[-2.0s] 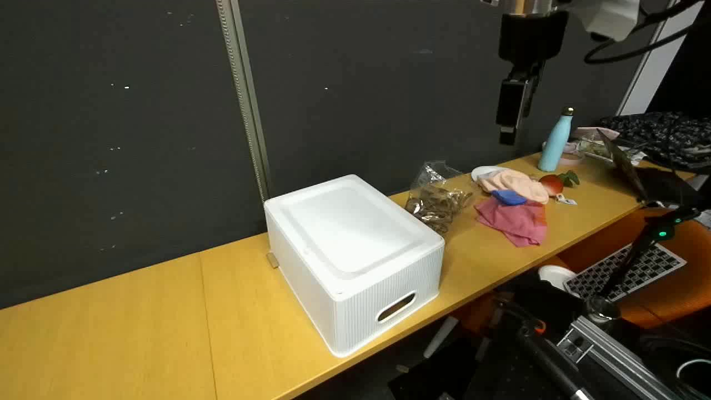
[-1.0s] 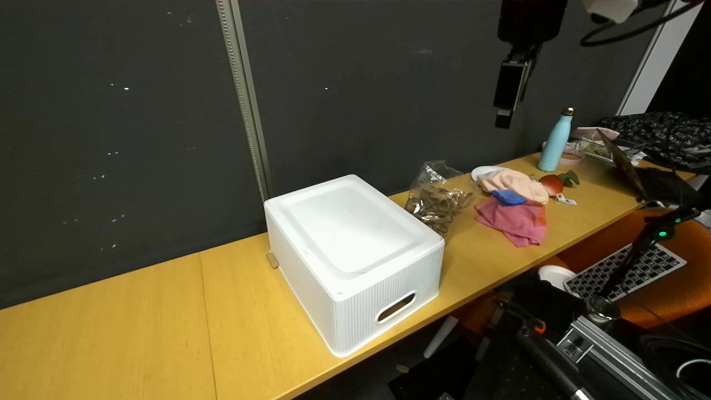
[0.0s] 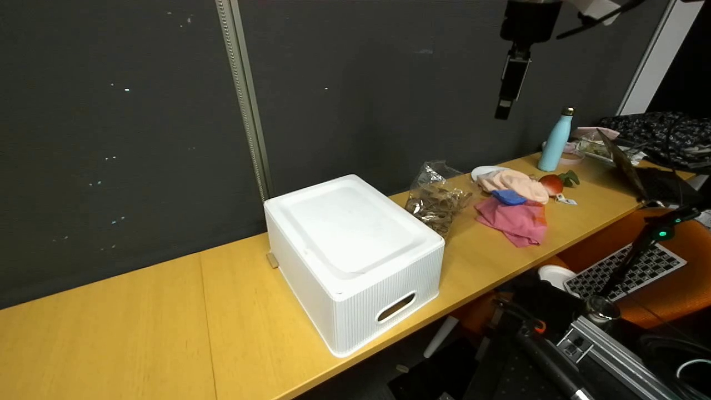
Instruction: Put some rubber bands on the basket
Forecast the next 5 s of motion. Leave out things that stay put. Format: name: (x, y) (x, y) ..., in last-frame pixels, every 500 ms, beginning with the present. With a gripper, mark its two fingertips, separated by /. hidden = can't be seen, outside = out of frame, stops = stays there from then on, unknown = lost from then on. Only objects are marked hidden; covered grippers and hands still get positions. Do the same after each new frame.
small bunch of tan rubber bands: (447, 201) (447, 201) (447, 201) (447, 201) (447, 202) (448, 203) (450, 204) (448, 208) (445, 196) (445, 169) (446, 132)
gripper: (505, 103)/(502, 117) (504, 123)/(503, 128) (477, 152)/(477, 152) (463, 171)/(462, 171) (452, 187)/(452, 187) (457, 196)/(457, 201) (459, 193)/(459, 207) (450, 194)/(450, 210) (442, 195)/(442, 202) (448, 179)/(447, 180) (447, 136)/(447, 137)

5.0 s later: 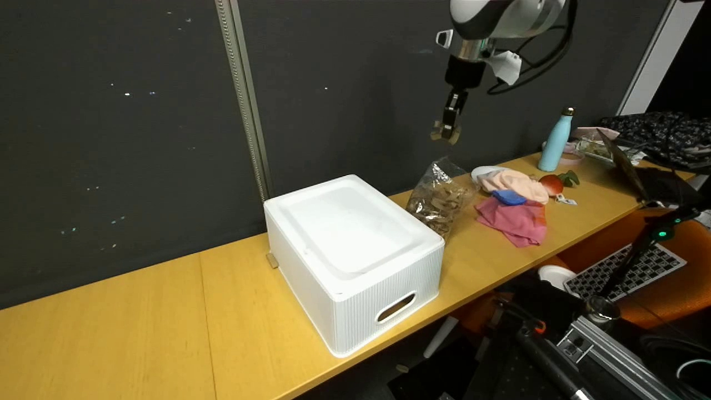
small bunch of tan rubber bands: (446, 132) (395, 145) (361, 193) (355, 198) (354, 209) stops
gripper: (447, 136)/(447, 137) (398, 151)/(398, 152) (364, 196)/(364, 197) (361, 184)/(358, 195) (377, 135)/(370, 154) (442, 114)/(437, 127) (455, 155)/(454, 158) (465, 173)/(464, 173) (461, 186)/(461, 186) (448, 184)/(448, 184) (446, 198)/(446, 198)

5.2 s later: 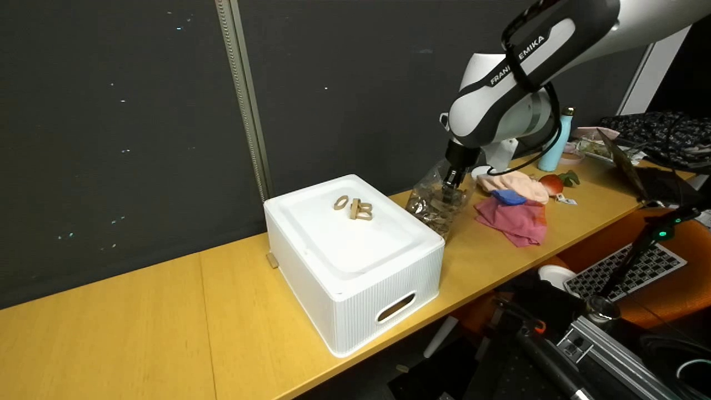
large bunch of tan rubber bands: (440, 210) (439, 214) (438, 217) (437, 214) (436, 201) (442, 162) (412, 126) (362, 156) (353, 200) (352, 214) (351, 224)
gripper: (449, 199)/(447, 203) (451, 200)/(444, 214) (449, 203)/(441, 220) (443, 205)/(439, 213) (439, 200)/(438, 201) (449, 159)/(448, 160) (424, 122)/(423, 123) (371, 152)/(370, 153) (361, 200)/(360, 202) (363, 201)/(357, 213) (361, 169)/(348, 189)

